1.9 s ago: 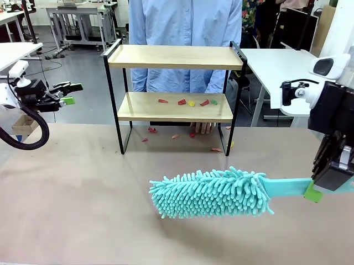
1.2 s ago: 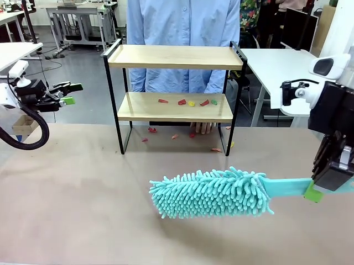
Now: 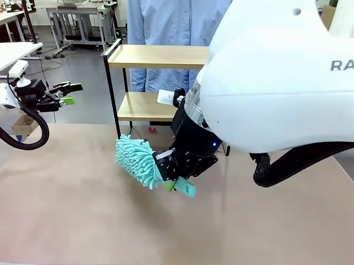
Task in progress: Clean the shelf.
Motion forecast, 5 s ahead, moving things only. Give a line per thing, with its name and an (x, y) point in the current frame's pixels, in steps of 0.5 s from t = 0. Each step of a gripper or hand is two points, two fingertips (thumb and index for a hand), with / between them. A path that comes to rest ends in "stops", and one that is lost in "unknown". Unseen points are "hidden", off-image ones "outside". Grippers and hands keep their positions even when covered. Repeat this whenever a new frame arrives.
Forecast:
turquoise microfiber duster: (150, 165) (148, 161) (133, 153) (136, 152) (141, 146) (139, 141) (137, 142) (140, 143) (158, 140) (197, 141) (208, 141)
robot's right gripper: (172, 187)/(167, 187) (167, 186)/(162, 187) (146, 181)/(141, 181) (143, 177)/(138, 177) (146, 167)/(142, 167) (134, 159)/(130, 159) (133, 167)/(129, 167) (133, 168)/(129, 167) (160, 163)/(157, 162) (201, 168)/(198, 167) (223, 169)/(219, 168)

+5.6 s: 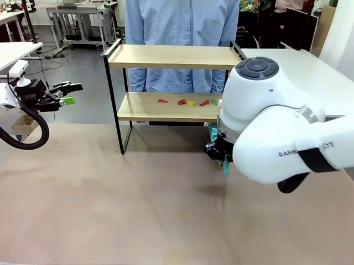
turquoise microfiber duster: (221, 140) (215, 149) (240, 169) (279, 183) (295, 183) (295, 187) stops
human hand on the right: outside outside outside outside outside outside outside (170, 86)/(174, 90) (162, 93)/(167, 96) (164, 93)/(169, 96) (163, 95)/(169, 98)
robot's right gripper: (225, 165)/(221, 165) (233, 168)/(229, 169) (274, 191)/(270, 192) outside outside stops

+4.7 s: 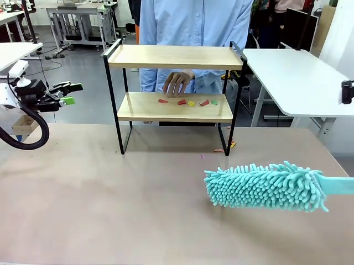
turquoise microfiber duster: (295, 187) (295, 187) (295, 187) (295, 187) (260, 149) (225, 112) (182, 97) (156, 91) (146, 86) (139, 83) (133, 90)
robot's right gripper: outside outside outside outside outside (266, 129)/(262, 130) (194, 110)/(190, 110) (185, 109)/(181, 109) (160, 105)/(156, 104) (141, 101)/(137, 100) (127, 112)/(123, 111)

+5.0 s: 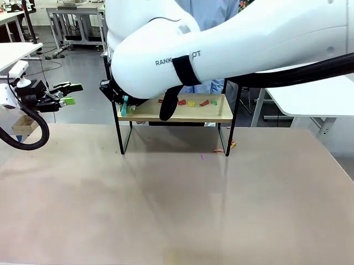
turquoise microfiber duster: (133, 90) (132, 96) (157, 103) (188, 110) (231, 112) (228, 108) (216, 106) (216, 150) (265, 204) (282, 216) (282, 216)
red scrap: (163, 101) hidden hidden hidden hidden (246, 153) stops
red scrap: (182, 102) (182, 102) hidden hidden hidden (241, 155) stops
yellow scrap: (191, 103) (191, 103) hidden hidden (239, 145) (242, 146) stops
red scrap: (205, 103) (205, 103) hidden hidden hidden (247, 141) stops
robot's right gripper: (127, 112)/(123, 111) (126, 117)/(122, 116) (137, 121)/(133, 120) (190, 142)/(186, 140) (236, 142)/(232, 141) (235, 141)/(231, 139) (220, 122)/(216, 121) (236, 168)/(233, 169) (346, 224)/(345, 227) outside outside

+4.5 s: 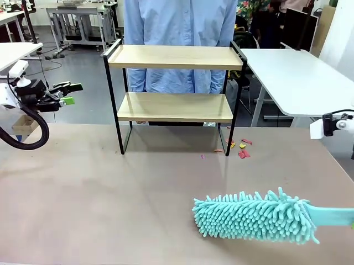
turquoise microfiber duster: (282, 216) (282, 216) (281, 207) (263, 171) (239, 136) (230, 127) (232, 131) stops
robot's left gripper: (76, 101)/(83, 87) (76, 101)/(83, 87) (76, 101)/(83, 87) (79, 100)/(87, 85) (86, 127)/(94, 110) (103, 137)/(116, 123) (108, 139)/(120, 124) (136, 144)/(146, 128) (158, 138)/(165, 122) (177, 146)/(187, 128) (188, 137)/(189, 134)
robot's right gripper: outside outside outside (341, 160)/(341, 163) (302, 143)/(304, 147) (292, 133)/(293, 136) (293, 135)/(295, 139) stops

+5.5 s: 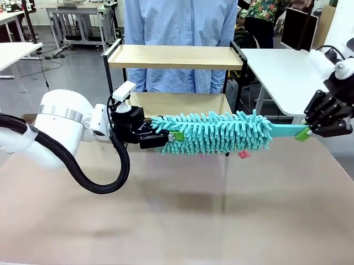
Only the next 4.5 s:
turquoise microfiber duster: (233, 132) (234, 133) (235, 135) (235, 135) (220, 122) (152, 60) (92, 14) (57, 33) (45, 65) (54, 84)
robot's left gripper: (187, 138)/(189, 134) (188, 137)/(189, 134) (188, 138)/(189, 135) (188, 139)/(189, 135) (179, 126)/(181, 122) (120, 34)/(120, 32) (44, 15)/(42, 14) (4, 31)/outside (35, 73)/(30, 73) (45, 86)/(41, 86)
robot's right gripper: (294, 137)/(295, 140) (295, 126)/(303, 147) (324, 92)/(329, 112) outside outside stops

